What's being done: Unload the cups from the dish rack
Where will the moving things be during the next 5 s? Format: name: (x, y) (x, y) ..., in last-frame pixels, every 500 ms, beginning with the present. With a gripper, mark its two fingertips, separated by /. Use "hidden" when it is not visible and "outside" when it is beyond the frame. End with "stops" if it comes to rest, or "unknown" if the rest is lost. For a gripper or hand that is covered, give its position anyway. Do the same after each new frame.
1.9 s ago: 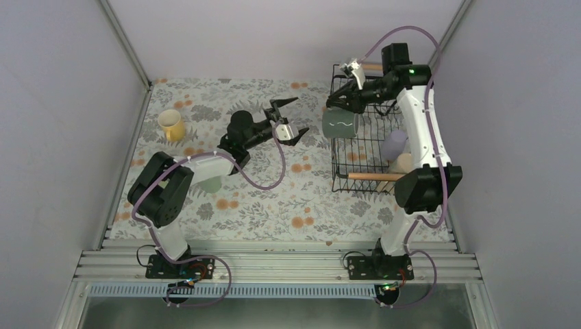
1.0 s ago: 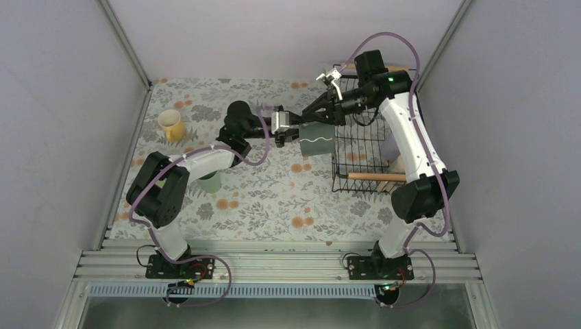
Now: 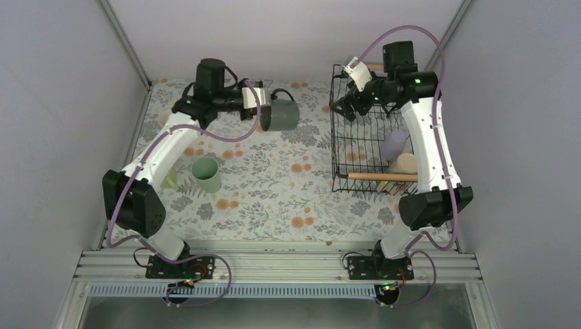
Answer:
dark green mug: (280, 113) (224, 135) (213, 135) (216, 131) stops
lavender cup: (394, 145) (394, 145) (394, 145) (394, 145) (394, 145) (393, 146) (391, 142) (369, 114) (332, 107) (313, 114) (305, 156)
robot's left gripper: (276, 98)/(276, 100) (225, 122)/(225, 124) (214, 123)/(214, 124) (216, 116)/(215, 120) (219, 106)/(219, 123) (249, 70)/(256, 101) (271, 88)/(279, 115) (293, 84)/(301, 112) (303, 87)/(308, 113) (309, 88)/(311, 114) (305, 90)/(305, 91)
robot's right gripper: (331, 108)/(349, 86) (351, 128)/(370, 106) (363, 128)/(383, 106) (375, 130)/(396, 109) (389, 146)/(410, 128) (390, 142)/(411, 129) (388, 144)/(401, 138) (366, 110)/(380, 97) (336, 107)/(344, 94) (321, 112)/(324, 103) (327, 119)/(341, 100)

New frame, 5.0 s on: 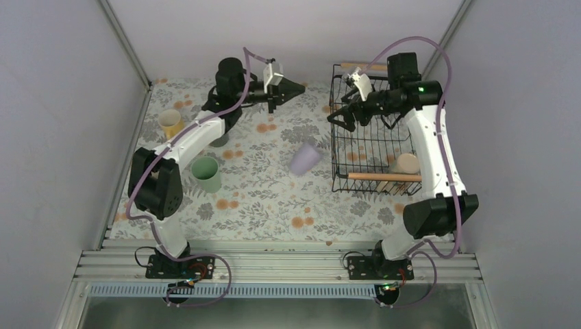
lavender cup: (305, 159) (314, 169) (307, 182) (307, 182) (316, 182) (315, 175) (289, 139) (261, 122) stops
robot's left gripper: (304, 89)/(304, 89) (292, 83)/(294, 90) (300, 123)/(301, 140) (301, 170)/(296, 182) (308, 171)/(306, 175) (310, 178)/(310, 178) (274, 138)/(274, 139) (253, 126)/(252, 127) (259, 127)/(256, 140) (269, 101)/(265, 128) (273, 51)/(286, 85)
robot's right gripper: (328, 119)/(343, 100) (342, 127)/(361, 107) (347, 137)/(365, 116) (347, 146)/(365, 125) (347, 151)/(364, 130) (348, 150)/(366, 128) (359, 148)/(380, 127) (363, 149)/(384, 128) (365, 153)/(386, 133) (379, 150)/(403, 131) (403, 163)/(428, 148)

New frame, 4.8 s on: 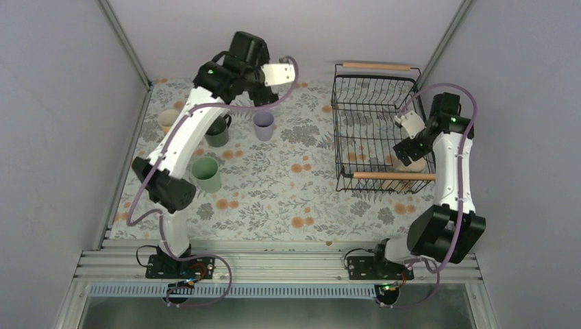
cream patterned mug: (407, 168) (408, 167) (407, 165) (400, 154) (380, 140) (375, 128) (370, 117) (370, 109) (370, 106) (368, 105) (358, 101)
robot's left gripper: (269, 61)/(277, 94) (275, 92)/(286, 122) (282, 97)/(292, 128) (286, 96)/(296, 128) (307, 96)/(315, 128) (338, 89)/(342, 120) (359, 100)/(362, 132) (359, 109)/(364, 136) (364, 112)/(366, 117) (364, 115)/(365, 119) (352, 108)/(353, 112)
robot's right gripper: (398, 156)/(424, 140) (405, 170)/(430, 156) (400, 165)/(418, 157) (395, 146)/(413, 138) (381, 134)/(397, 126) (380, 120)/(398, 113) (372, 110)/(391, 102) (371, 106)/(389, 98) (374, 105)/(393, 97) (374, 108)/(393, 100) (375, 108)/(401, 94)

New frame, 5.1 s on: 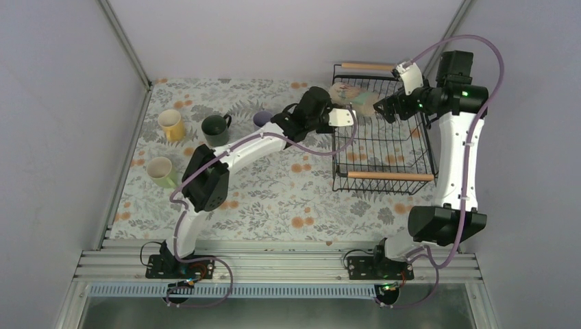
cream patterned mug: (354, 99) (341, 110) (311, 94) (267, 107) (254, 134) (269, 146) (295, 156) (307, 166) (311, 171) (313, 176) (313, 176)
robot's left gripper: (341, 108)/(341, 112) (327, 117)/(327, 121) (299, 98)/(297, 102) (257, 111)/(255, 114) (242, 144)/(240, 146) (262, 150)/(260, 152) (284, 160)/(282, 161) (296, 166)/(293, 167) (298, 169)/(295, 170) stops
robot's right gripper: (375, 106)/(401, 91) (375, 109)/(400, 93) (374, 113)/(398, 98) (373, 119)/(397, 102) (372, 125)/(395, 107) (341, 142)/(355, 117) (313, 171)/(313, 140) (309, 162)/(307, 131) (309, 168)/(308, 151) (309, 171)/(308, 162) (309, 172)/(309, 165)

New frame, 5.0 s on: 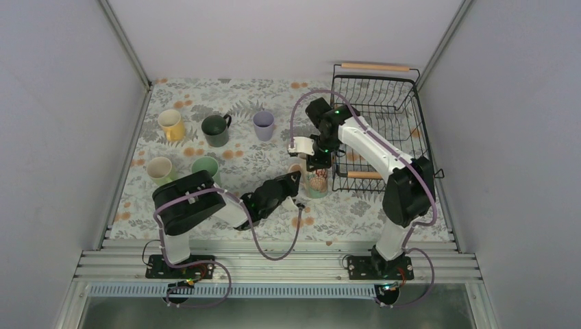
cream patterned mug: (313, 176) (313, 166) (310, 162) (304, 159) (302, 158) (286, 159) (266, 162) (262, 164) stops
robot's left gripper: (300, 171)/(297, 172) (303, 157)/(289, 163) (299, 152)/(284, 159) (296, 155)/(285, 159) (299, 124)/(293, 129) (245, 27)/(267, 59) (167, 10)/(209, 37) (163, 27)/(205, 48) (168, 39)/(208, 59) (169, 82)/(204, 99) (155, 127)/(192, 136)
robot's right gripper: (309, 172)/(309, 165) (312, 176)/(313, 171) (307, 168)/(308, 167) (303, 167)/(303, 165) (303, 165)/(303, 163) (288, 168)/(289, 166) (268, 171)/(268, 169) (265, 186)/(263, 171) (270, 171)/(271, 141) (343, 132)/(370, 107) (361, 164)/(392, 147)

